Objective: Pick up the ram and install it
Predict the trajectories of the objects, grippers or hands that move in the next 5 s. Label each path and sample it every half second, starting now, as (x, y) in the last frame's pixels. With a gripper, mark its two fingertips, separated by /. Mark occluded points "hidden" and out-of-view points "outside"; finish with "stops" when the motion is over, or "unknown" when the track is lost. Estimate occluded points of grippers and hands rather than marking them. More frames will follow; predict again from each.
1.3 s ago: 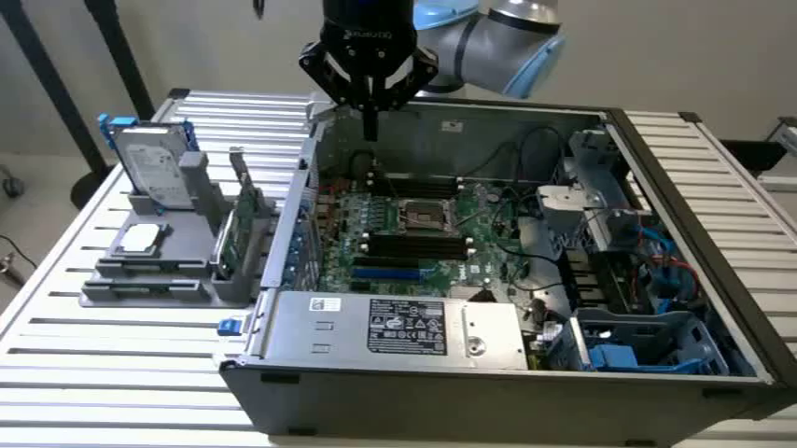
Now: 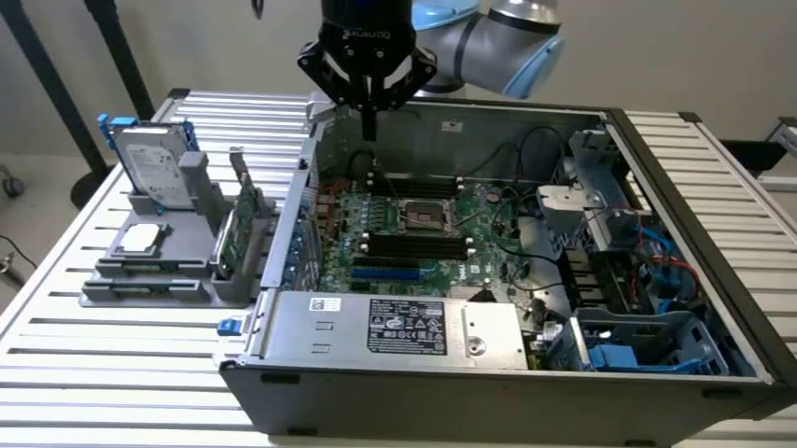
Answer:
gripper: (371, 135)/(371, 135) (352, 135)/(351, 135) (331, 135)/(330, 135) (309, 135)/(309, 135) (288, 136)/(288, 136) (267, 137)/(267, 137) (246, 139)/(245, 139) (224, 140)/(224, 140) (203, 141)/(202, 141) (181, 142)/(181, 142) (160, 143)/(160, 143)

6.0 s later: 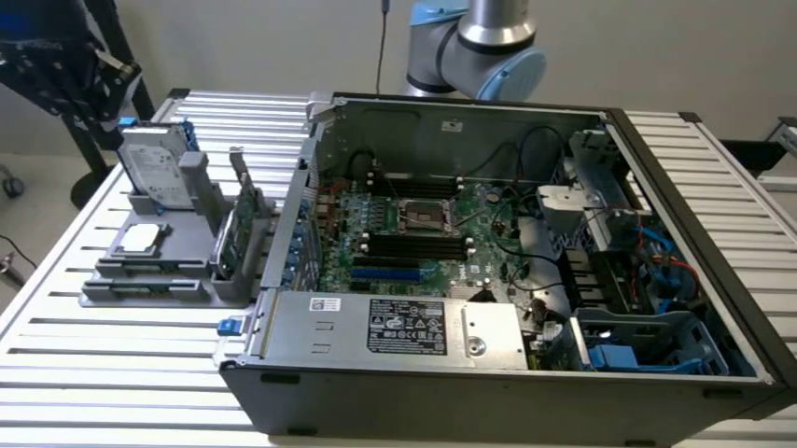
gripper: (117, 146)/(116, 146) (103, 148)/(102, 148) (102, 149)/(101, 149) (104, 150)/(103, 150) (105, 152)/(105, 152) (105, 157)/(105, 157) (105, 161)/(105, 161) stops

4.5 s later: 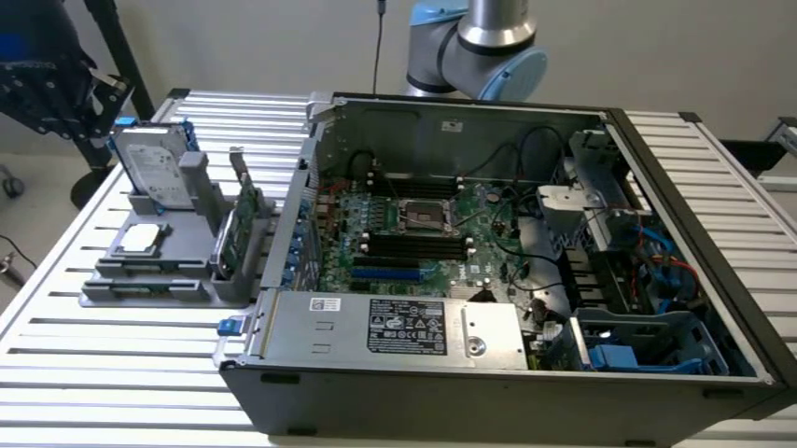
gripper: (105, 162)/(105, 162) (103, 166)/(102, 166) (100, 177)/(99, 177) (101, 180)/(100, 180) (101, 183)/(100, 183) (102, 186)/(101, 186) (102, 188)/(102, 189) (103, 191)/(103, 192) (104, 194)/(104, 195) (105, 197)/(105, 198) (106, 200)/(106, 201)

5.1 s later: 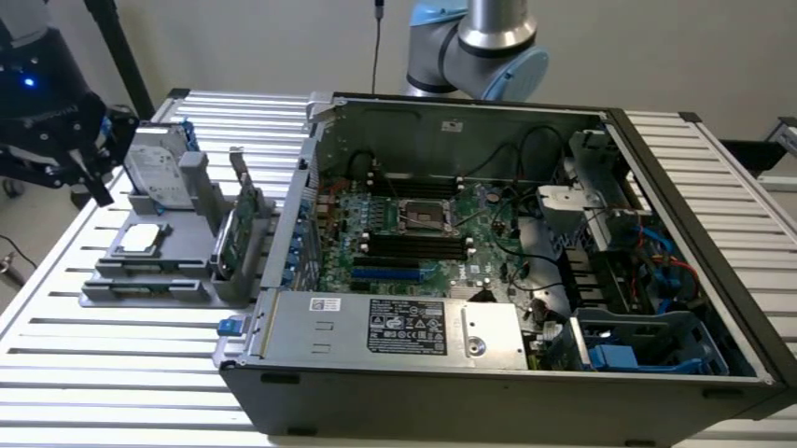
gripper: (106, 201)/(106, 201) (107, 204)/(107, 204) (108, 207)/(108, 207) (110, 210)/(109, 211) (111, 213)/(110, 214) (112, 216)/(111, 217) (113, 219)/(113, 220) (114, 222)/(114, 222) (115, 223)/(114, 224) (116, 225)/(116, 226) (113, 232)/(113, 232)

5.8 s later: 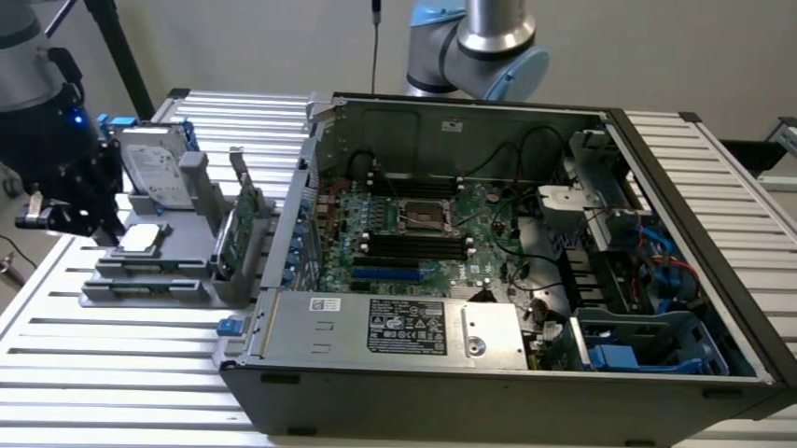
gripper: (115, 238)/(111, 244) (123, 237)/(110, 256) (127, 241)/(113, 262) (130, 246)/(116, 267) (133, 251)/(120, 272) (135, 256)/(123, 277) (137, 261)/(125, 282) (139, 265)/(126, 287) (140, 270)/(128, 291) (142, 274)/(130, 296) (144, 277)/(133, 299)

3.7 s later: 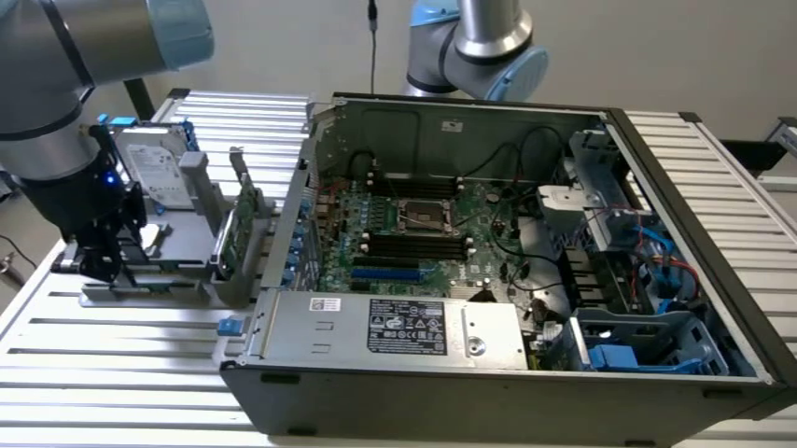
gripper: (139, 267)/(127, 289) (141, 272)/(129, 293) (143, 276)/(131, 297) (144, 278)/(133, 299) (144, 280)/(132, 301) (144, 280)/(133, 302) (145, 280)/(134, 302) (144, 284)/(137, 299) stops

